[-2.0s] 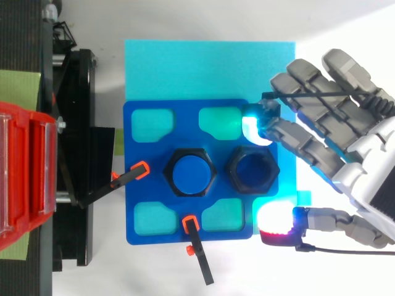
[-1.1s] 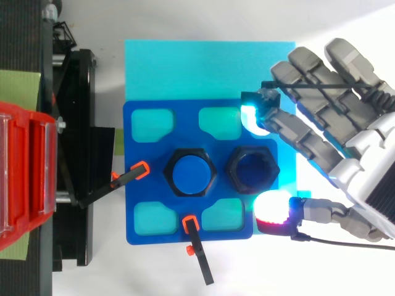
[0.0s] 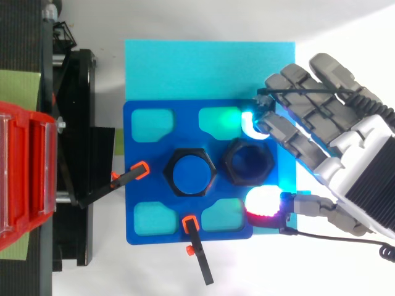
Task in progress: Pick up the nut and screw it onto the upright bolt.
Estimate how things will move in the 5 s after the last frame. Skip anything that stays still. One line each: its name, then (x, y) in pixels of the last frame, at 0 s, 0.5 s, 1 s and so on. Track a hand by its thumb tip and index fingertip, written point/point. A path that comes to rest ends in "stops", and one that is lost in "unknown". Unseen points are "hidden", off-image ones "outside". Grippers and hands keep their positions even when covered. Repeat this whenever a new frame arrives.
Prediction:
black hex nut: (248, 162) (256, 168) (290, 163) (258, 168) (182, 172) (166, 177) (172, 183) (177, 189) (178, 191) (177, 195) (178, 196)
robot hand with glowing fingertips: (259, 199)/(252, 128) (264, 205)/(262, 134) (301, 208)/(300, 126) (278, 219)/(262, 121) (208, 217)/(179, 124) (194, 216)/(161, 133) (201, 218)/(169, 140) (207, 220)/(178, 147) (210, 219)/(180, 149) (212, 222)/(182, 152) (215, 221)/(183, 152)

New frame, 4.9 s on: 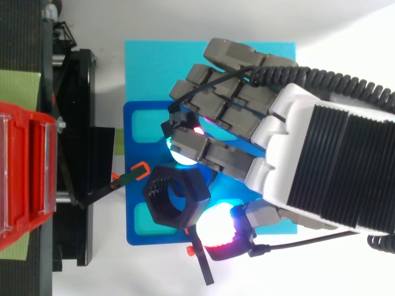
black hex nut: (177, 196) (182, 197) (143, 238) (144, 247) (170, 236) (175, 234) stops
robot hand with glowing fingertips: (213, 223)/(181, 153) (224, 216)/(193, 147) (251, 203)/(222, 133) (270, 197)/(240, 126) (282, 197)/(251, 124) (380, 188)/(322, 77) (394, 176)/(367, 62) (394, 174)/(358, 59) stops

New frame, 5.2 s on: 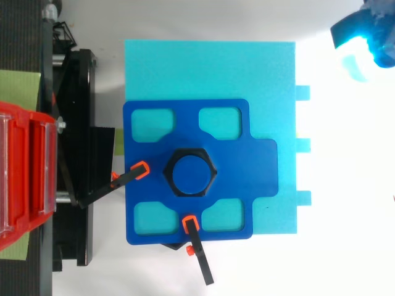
robot hand with glowing fingertips: (394, 174)/(357, 59) (394, 174)/(357, 58) (394, 181)/(344, 58) (394, 186)/(337, 61) (394, 186)/(336, 60) (394, 185)/(338, 55) (394, 182)/(343, 51) (394, 178)/(349, 52) (394, 175)/(353, 55) (394, 175)/(355, 57) (394, 175)/(357, 57)

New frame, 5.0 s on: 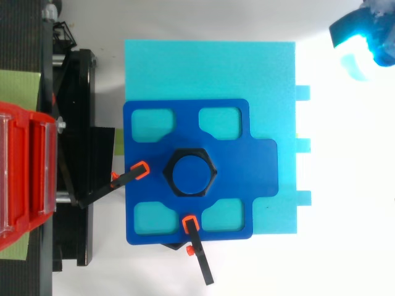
black hex nut: (175, 234) (175, 234) (175, 234) (175, 231) (250, 236) hidden hidden hidden hidden (245, 136) (253, 168)
robot hand with glowing fingertips: (394, 175)/(357, 57) (394, 176)/(357, 57) (394, 179)/(358, 59) (394, 180)/(358, 56) (394, 177)/(359, 53) stops
human hand on the right: outside outside (233, 257)/(223, 269) (196, 229)/(176, 243) (255, 221)/(239, 236) outside outside outside outside outside outside
human hand on the left: outside outside outside outside outside outside outside outside outside (273, 120)/(226, 158) (275, 154)/(237, 176)

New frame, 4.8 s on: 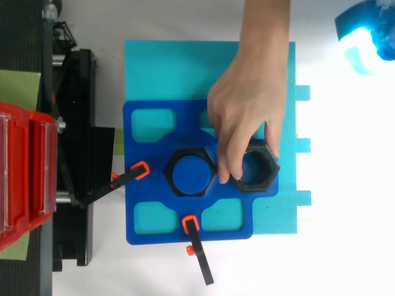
robot hand with glowing fingertips: (394, 174)/(361, 50) (394, 172)/(361, 50) (394, 170)/(362, 49) (394, 172)/(365, 46) (394, 172)/(365, 46) (394, 166)/(365, 46) (394, 167)/(365, 46) (394, 175)/(367, 44) (394, 170)/(368, 43) (394, 173)/(368, 43) (394, 174)/(364, 46)

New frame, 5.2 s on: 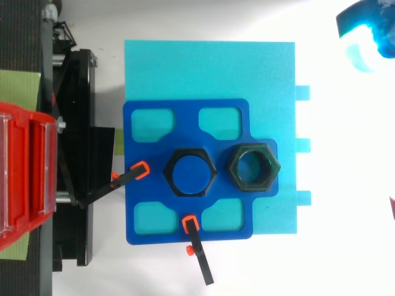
robot hand with glowing fingertips: (394, 175)/(361, 48) (394, 175)/(360, 49) (394, 185)/(394, 44) outside outside (394, 222)/(394, 77) (394, 248)/(394, 118) (394, 285)/(373, 169) (373, 294)/(343, 195) (346, 295)/(312, 214) (330, 295)/(294, 225)

